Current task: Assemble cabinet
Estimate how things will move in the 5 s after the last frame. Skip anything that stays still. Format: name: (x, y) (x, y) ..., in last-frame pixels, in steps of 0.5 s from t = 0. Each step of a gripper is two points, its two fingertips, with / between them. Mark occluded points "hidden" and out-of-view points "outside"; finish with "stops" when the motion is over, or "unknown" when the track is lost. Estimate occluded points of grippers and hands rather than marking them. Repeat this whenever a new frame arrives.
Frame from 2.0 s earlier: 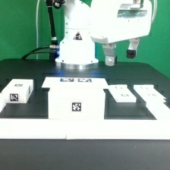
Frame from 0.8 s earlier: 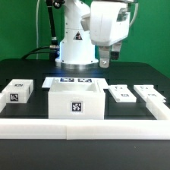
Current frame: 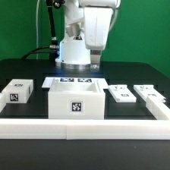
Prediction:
white cabinet body: (76, 98) (76, 98) (76, 98) (76, 98) (76, 98) (76, 98) (74, 96) (79, 98) (96, 104) (110, 106) (126, 107)
gripper: (93, 71)/(92, 65) (88, 73)/(86, 67) (84, 77)/(83, 71) (85, 86)/(84, 78) (86, 97)/(85, 87) (85, 94)/(85, 90) (85, 92)/(85, 92) (86, 93)/(86, 92) (109, 101)/(108, 100) (109, 101)/(109, 101) (128, 103)/(128, 102)

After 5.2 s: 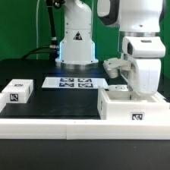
gripper: (135, 103)/(135, 102) (137, 103)/(136, 102) (140, 107)/(133, 99) (141, 108)/(132, 97) (142, 87)/(133, 80) (142, 82)/(134, 76) (152, 82)/(144, 76) (154, 88)/(146, 81) (151, 93)/(146, 88) (148, 92)/(147, 91) (148, 91)/(147, 90)

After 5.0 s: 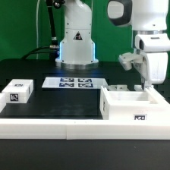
white cabinet door: (149, 94) (141, 83) (130, 84) (130, 82) (129, 82) (129, 82) (130, 84) (132, 85) (133, 86) (137, 90) (143, 94)
gripper: (148, 91)/(147, 90) (139, 79)/(138, 79) (128, 81)/(127, 80) (128, 80)/(127, 79) (126, 78)/(126, 78) (127, 79)/(126, 78) (128, 80)/(127, 79) (130, 83)/(129, 82) (130, 83)/(129, 82) (134, 86)/(133, 85) (140, 91)/(139, 90)

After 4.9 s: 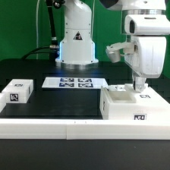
white cabinet door: (142, 94) (144, 96) (144, 98) stops
gripper: (139, 91)/(138, 90) (141, 93)/(140, 92) (139, 95)/(138, 93) (141, 96)/(138, 93) (144, 101)/(135, 89) (139, 84)/(131, 75) (129, 76)/(123, 67) (129, 76)/(123, 67) (126, 84)/(120, 75) (125, 94)/(120, 83) (124, 93)/(121, 87)

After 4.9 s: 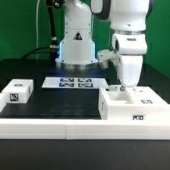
white cabinet door: (122, 94) (123, 95) (123, 93) (119, 85) (114, 81) (111, 80) (112, 82) (112, 82) (111, 82) (111, 81) (112, 80)
gripper: (124, 94)/(121, 86) (123, 91)/(122, 90) (123, 91)/(122, 90) (120, 78)/(120, 78) (114, 72)/(114, 71) (111, 74)/(111, 74) (111, 76)/(111, 75) (111, 77)/(111, 76) (111, 76)/(110, 76) (111, 76)/(111, 75) (112, 74)/(111, 73)

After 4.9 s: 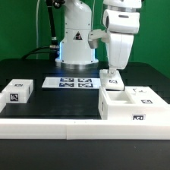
white cabinet door: (112, 80) (112, 81) (112, 83) (113, 85) (113, 87) (117, 91) (121, 96) (122, 97) stops
gripper: (112, 74)/(112, 73) (111, 76)/(111, 75) (112, 77)/(111, 76) (111, 81)/(110, 80) (111, 81)/(110, 80) (116, 86)/(115, 85) (120, 90)/(119, 90) (121, 92)/(121, 91) (123, 94)/(119, 90) (125, 98)/(117, 87) (121, 82)/(119, 75)

